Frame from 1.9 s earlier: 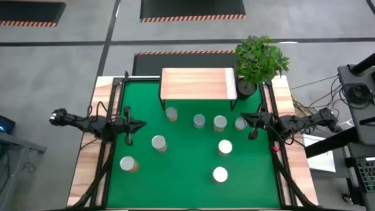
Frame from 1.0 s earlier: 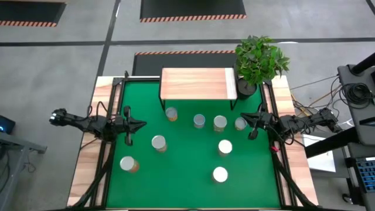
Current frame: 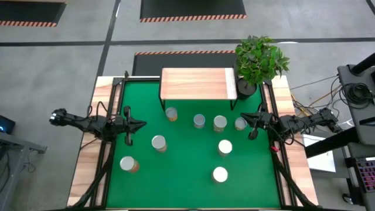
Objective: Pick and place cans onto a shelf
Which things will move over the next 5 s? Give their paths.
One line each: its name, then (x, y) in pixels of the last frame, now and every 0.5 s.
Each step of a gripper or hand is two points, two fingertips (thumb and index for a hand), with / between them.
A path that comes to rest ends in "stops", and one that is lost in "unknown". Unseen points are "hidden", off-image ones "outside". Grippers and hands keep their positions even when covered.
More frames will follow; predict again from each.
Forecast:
robot's left gripper: (147, 123)/(147, 123) (147, 123)/(147, 123) (147, 123)/(147, 123) (147, 123)/(147, 123) (144, 120)/(144, 120) (136, 110)/(136, 110) (130, 104)/(130, 104) (144, 105)/(144, 105) (148, 108)/(148, 108) (149, 107)/(149, 107) (152, 109)/(152, 109)
robot's right gripper: (238, 116)/(238, 116) (238, 116)/(238, 116) (238, 116)/(238, 116) (238, 116)/(238, 116) (239, 116)/(239, 115) (240, 115)/(240, 115) (240, 113)/(240, 112) (224, 115)/(224, 114) (208, 119)/(208, 119) (200, 121)/(200, 121) (197, 122)/(197, 122)

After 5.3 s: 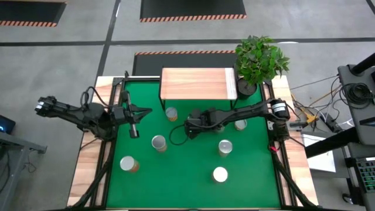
robot's right gripper: (196, 122)/(198, 120) (193, 121)/(203, 116) (193, 122)/(204, 116) (192, 122)/(204, 116) (191, 123)/(202, 117) (191, 124)/(199, 119) (184, 131)/(191, 123) (178, 102)/(186, 94) (187, 92)/(195, 84) (185, 90)/(194, 80) (188, 87)/(190, 83)

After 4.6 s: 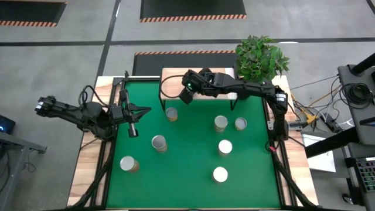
robot's left gripper: (151, 109)/(151, 109) (151, 109)/(151, 109) (151, 109)/(151, 109) (151, 109)/(151, 109) (151, 109)/(151, 109) (151, 109)/(151, 109) (151, 109)/(151, 109) (151, 108)/(151, 108) (152, 108)/(152, 108) (169, 120)/(169, 120) (168, 126)/(168, 126)
robot's right gripper: (185, 88)/(194, 79) (190, 86)/(190, 85) (190, 89)/(190, 89) (189, 81)/(189, 81) (193, 73)/(193, 73) (199, 69)/(199, 69) (203, 68)/(203, 68) (203, 73)/(203, 73) (206, 120)/(206, 120) (211, 134)/(211, 134) (215, 130)/(215, 130)

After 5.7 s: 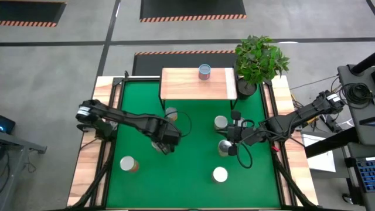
large red-labelled can: (159, 144) hidden hidden hidden (173, 139) (184, 97) (180, 84) (180, 81) stops
robot's left gripper: (158, 135)/(162, 141) (155, 136)/(166, 147) (153, 137)/(163, 147) (155, 139)/(163, 147) (167, 123)/(174, 135) (176, 85)/(183, 96) (175, 74)/(182, 84) (177, 71)/(183, 83) (178, 68)/(184, 81) (200, 79)/(204, 96) (202, 107)/(203, 123)

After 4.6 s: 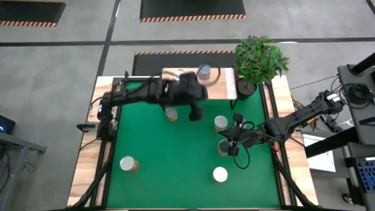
large red-labelled can: (180, 80) (180, 80) (180, 80) (180, 80) (180, 80) (180, 80) (181, 79) (181, 78) (182, 77) (182, 75) (183, 72)
robot's left gripper: (203, 87)/(206, 104) (199, 108)/(200, 124) (176, 102)/(181, 114) (156, 96)/(157, 97) (154, 99)/(155, 99) (155, 100)/(155, 100) (154, 100)/(154, 100) (156, 101)/(156, 101) (173, 97)/(173, 97) (180, 82)/(180, 82) (182, 78)/(182, 78)
robot's right gripper: (219, 133)/(219, 133) (218, 134)/(218, 134) (212, 130)/(212, 130) (199, 106)/(199, 106) (191, 90)/(191, 90) (181, 71)/(181, 71) (181, 72)/(181, 72) (183, 73)/(183, 73) (198, 103)/(198, 103) (207, 112)/(207, 112) (208, 113)/(208, 113)

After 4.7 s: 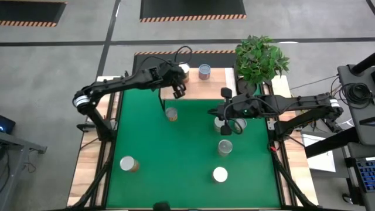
large red-labelled can: (183, 73) (183, 71) (183, 71) (183, 71) (186, 74) (187, 73) (187, 71) (189, 70) stops
human hand on the left: outside outside (130, 209)/(138, 198) (137, 208)/(144, 197) outside outside outside outside (154, 210)/(159, 203) outside outside
robot's left gripper: (182, 78)/(182, 78) (181, 72)/(181, 72) (172, 58)/(172, 58) (178, 61)/(178, 61) (179, 66)/(179, 66) (185, 86)/(185, 86) (182, 76)/(182, 76) (178, 71)/(178, 71) (180, 69)/(180, 69) (189, 60)/(189, 60) (191, 74)/(191, 74)

